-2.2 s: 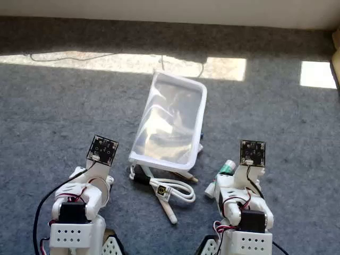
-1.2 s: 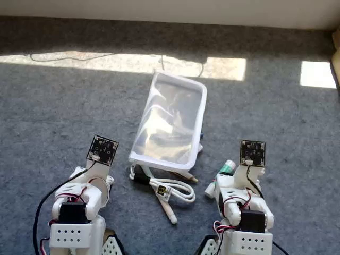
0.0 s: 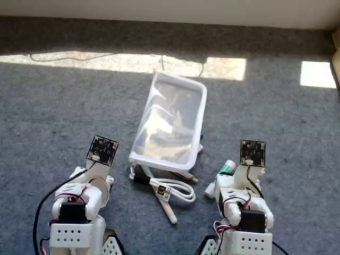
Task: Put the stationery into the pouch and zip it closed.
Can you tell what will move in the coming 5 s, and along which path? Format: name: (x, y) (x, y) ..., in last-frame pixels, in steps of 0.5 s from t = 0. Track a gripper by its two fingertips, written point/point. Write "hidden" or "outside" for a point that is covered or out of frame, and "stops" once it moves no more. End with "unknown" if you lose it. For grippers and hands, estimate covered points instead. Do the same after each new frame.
translucent white zipper pouch: (169, 122) (169, 122) (169, 122) (169, 122) (169, 122) (169, 122) (169, 122) (169, 122) (173, 124) (176, 125) (176, 125)
right gripper: (237, 180)/(242, 180) (234, 159)/(238, 159) (230, 139)/(235, 138) (205, 140)/(216, 134) (165, 165)/(185, 151) (151, 185)/(170, 168) (153, 190)/(170, 173) (158, 190)/(168, 179) (170, 190)/(177, 183) (179, 186)/(185, 181) (170, 180)/(181, 171)

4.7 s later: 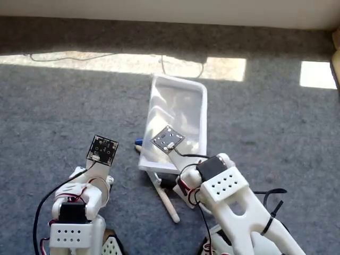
right gripper: (180, 183)/(186, 177) (164, 177)/(178, 166) (153, 177)/(172, 162) (152, 183)/(170, 167) (152, 189)/(168, 172) (156, 192)/(171, 174) (162, 187)/(177, 173) (162, 190)/(177, 175) (161, 192)/(177, 177) (164, 191)/(177, 178) (169, 187)/(177, 179)

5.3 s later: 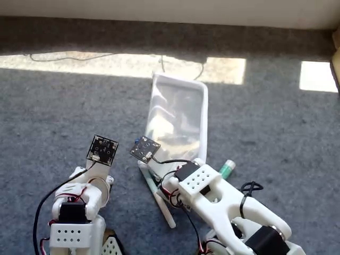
translucent white zipper pouch: (176, 122) (175, 122) (175, 116) (178, 113) (180, 110) (180, 110) (180, 110) (179, 108) (170, 110) (162, 109) (158, 107)
left gripper: (99, 176)/(104, 177) (99, 176)/(104, 177) (99, 176)/(104, 177) (98, 157)/(103, 158) (98, 140)/(106, 142) (105, 136)/(127, 141) (112, 132)/(148, 139) (122, 130)/(146, 136) (124, 129)/(131, 131) (121, 131)/(125, 132) (119, 132)/(123, 133)
right gripper: (172, 184)/(177, 180) (170, 177)/(175, 173) (167, 167)/(172, 163) (170, 160)/(175, 156) (173, 155)/(178, 151) (173, 155)/(178, 151) (173, 155)/(178, 151) (173, 157)/(178, 154) (176, 160)/(182, 156) (189, 155)/(195, 152) (201, 151)/(207, 149)

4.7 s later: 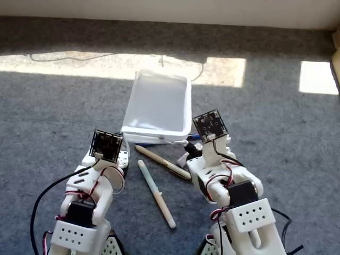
translucent white zipper pouch: (159, 107) (157, 107) (155, 107) (161, 109) (161, 110) (159, 111) (155, 115) (145, 119) (142, 116) (143, 109) (143, 105)
left gripper: (120, 132)/(123, 133) (118, 132)/(122, 133) (115, 132)/(119, 133) (104, 130)/(133, 136) (107, 127)/(134, 134) (114, 126)/(127, 130) (116, 131)/(120, 132) (107, 130)/(112, 132) (103, 118)/(108, 120) (104, 103)/(108, 105) (105, 98)/(109, 100)
right gripper: (195, 152)/(201, 150) (205, 149)/(211, 148) (211, 148)/(217, 146) (200, 154)/(206, 151) (192, 159)/(199, 155) (189, 161)/(195, 157) (188, 159)/(194, 155) (186, 146)/(194, 142) (188, 137)/(201, 132) (194, 134)/(214, 129) (206, 135)/(226, 132)

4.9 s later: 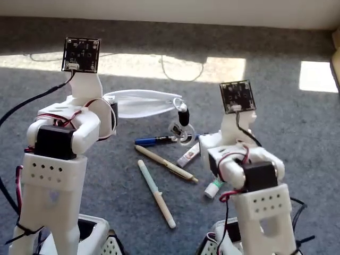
translucent white zipper pouch: (142, 104) (146, 108) (146, 110) (133, 107) (133, 107) (133, 107) (133, 107) (133, 107) (133, 107) (132, 106) (131, 104)
white rectangular eraser: (190, 155) (190, 155) (190, 155) (190, 155) (190, 155) (190, 155) (190, 155) (197, 145) (201, 135) (198, 122) (189, 104)
left gripper: (104, 98)/(108, 99) (109, 100)/(113, 101) (110, 101)/(114, 102) (96, 100)/(100, 101) (96, 100)/(100, 101) (96, 100)/(100, 101) (96, 100)/(100, 101) (96, 100)/(100, 101) (96, 100)/(100, 101) (95, 99)/(99, 100) (95, 97)/(99, 98)
right gripper: (206, 134)/(226, 131) (203, 139)/(223, 137) (201, 143)/(221, 143) (198, 144)/(218, 146) (191, 147)/(209, 154) (190, 149)/(204, 155) (188, 150)/(199, 157) (193, 141)/(203, 147) (196, 130)/(207, 134) (192, 114)/(206, 117) (181, 97)/(198, 97)

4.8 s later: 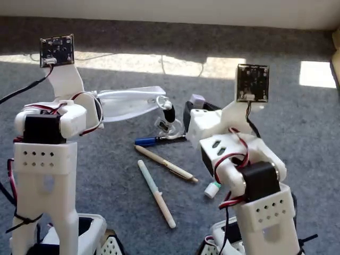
translucent white zipper pouch: (130, 104) (133, 104) (135, 104) (138, 105) (138, 104) (139, 103) (138, 104) (137, 105) stops
white rectangular eraser: (195, 109) (179, 96) (163, 83) (138, 95) (132, 96) (129, 97) (135, 104) stops
left gripper: (93, 97)/(98, 98) (97, 96)/(101, 97) (100, 96)/(104, 97) (102, 97)/(106, 98) (102, 97)/(106, 98) (103, 96)/(107, 97) (102, 97)/(106, 98) (101, 96)/(105, 98) stops
right gripper: (189, 102)/(205, 103) (170, 91)/(188, 87) (151, 79)/(170, 72) (129, 93)/(143, 85) (123, 93)/(136, 84) (121, 94)/(134, 85) (129, 103)/(144, 90) (161, 111)/(178, 102) (200, 119)/(218, 116) (209, 145)/(228, 145) (215, 161)/(233, 163)

